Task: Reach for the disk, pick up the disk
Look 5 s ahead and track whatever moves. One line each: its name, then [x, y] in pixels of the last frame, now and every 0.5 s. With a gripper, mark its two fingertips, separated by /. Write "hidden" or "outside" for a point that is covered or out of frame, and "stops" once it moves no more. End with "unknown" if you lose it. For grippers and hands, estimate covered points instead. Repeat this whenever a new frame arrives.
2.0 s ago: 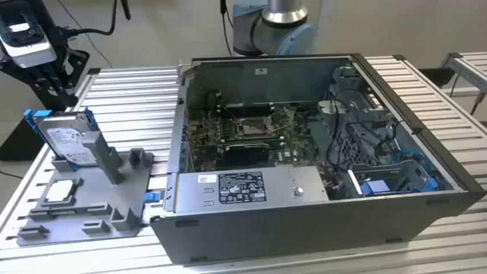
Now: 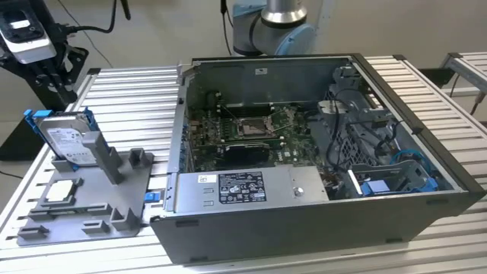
gripper: [70, 104]/[70, 104] [61, 105]/[61, 105] [51, 105]/[51, 105] [41, 106]/[41, 106] [34, 107]/[34, 107] stops

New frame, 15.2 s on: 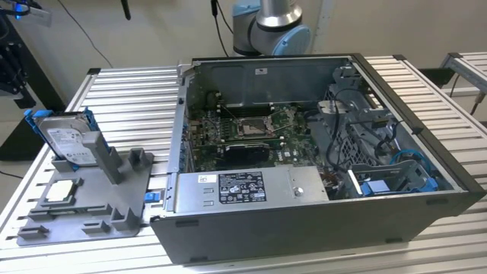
gripper: [26, 110]/[26, 110] [28, 111]/[28, 111] [30, 112]/[30, 112] [34, 105]/[26, 116] [41, 92]/[18, 122] [45, 94]/[23, 124] [47, 98]/[26, 127] [50, 101]/[29, 131] [52, 105]/[32, 135] [55, 108]/[35, 138] [57, 111]/[38, 141]

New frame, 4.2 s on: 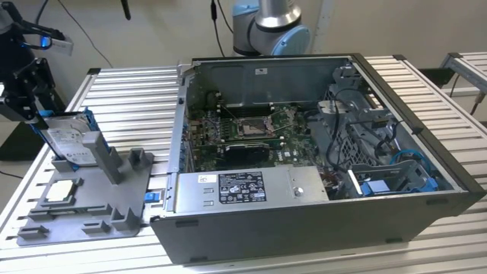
gripper: [53, 106]/[34, 136] [56, 110]/[37, 140] [57, 112]/[39, 142] [58, 113]/[39, 143] [60, 116]/[42, 146] [62, 119]/[45, 149] [64, 121]/[46, 151] [65, 122]/[48, 152] stops

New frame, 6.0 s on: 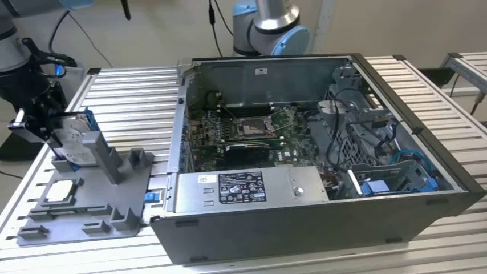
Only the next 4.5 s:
gripper: [66, 124]/[50, 154] [66, 124]/[50, 154] [62, 143]/[62, 143] stops

